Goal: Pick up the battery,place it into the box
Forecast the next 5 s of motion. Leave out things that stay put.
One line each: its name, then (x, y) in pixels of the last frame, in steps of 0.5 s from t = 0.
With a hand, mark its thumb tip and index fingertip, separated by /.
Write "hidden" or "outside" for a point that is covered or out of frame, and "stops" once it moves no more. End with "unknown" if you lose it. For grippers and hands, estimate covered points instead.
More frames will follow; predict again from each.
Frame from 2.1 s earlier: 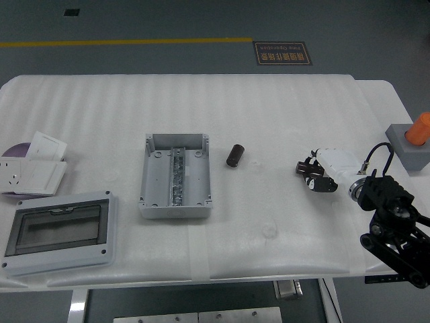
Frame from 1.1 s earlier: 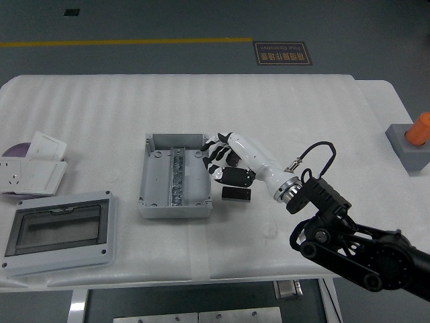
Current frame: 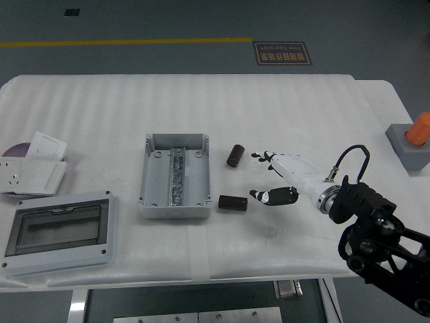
white five-fingered robot hand: (250, 192)/(252, 155) (226, 209)/(228, 163) (228, 214)/(228, 182) (229, 212)/(229, 195) (228, 208)/(228, 193) (227, 204)/(226, 184) (229, 207)/(228, 182) (229, 214)/(232, 192) (225, 216)/(232, 197) (228, 211)/(232, 197) (230, 207)/(234, 194)

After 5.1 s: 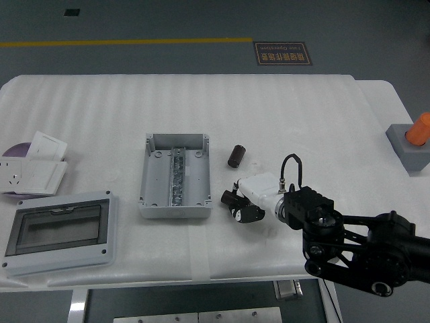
dark cylindrical battery: (235, 201) (238, 185) (220, 164) (184, 159) (180, 180) (191, 196) stops
dark cylindrical battery: (235, 155) (235, 155) (235, 155) hidden (235, 155) hidden (235, 155) (235, 155) (235, 151) (229, 149) (199, 160)
white five-fingered robot hand: (230, 207)/(234, 194) (233, 191)/(237, 178) (216, 171)/(219, 156) (180, 167)/(182, 151) (177, 173)/(180, 145) (203, 167)/(212, 123) (224, 170)/(238, 128) (222, 172)/(236, 136) (223, 163)/(233, 138) (216, 155)/(223, 140) (185, 166)/(192, 145)

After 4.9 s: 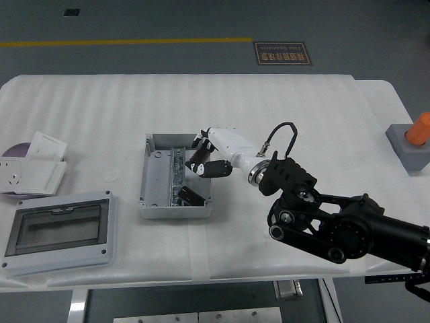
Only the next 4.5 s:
dark cylindrical battery: (200, 156) (195, 178) (202, 180) stops
white five-fingered robot hand: (185, 164)/(193, 146) (183, 178)/(187, 142) (243, 143)/(263, 103) (282, 119)/(313, 84) (300, 123)/(317, 100) (315, 121)/(319, 106) (326, 122)/(322, 111) (331, 120)/(326, 109) (335, 122)/(329, 108) (356, 127)/(347, 99)

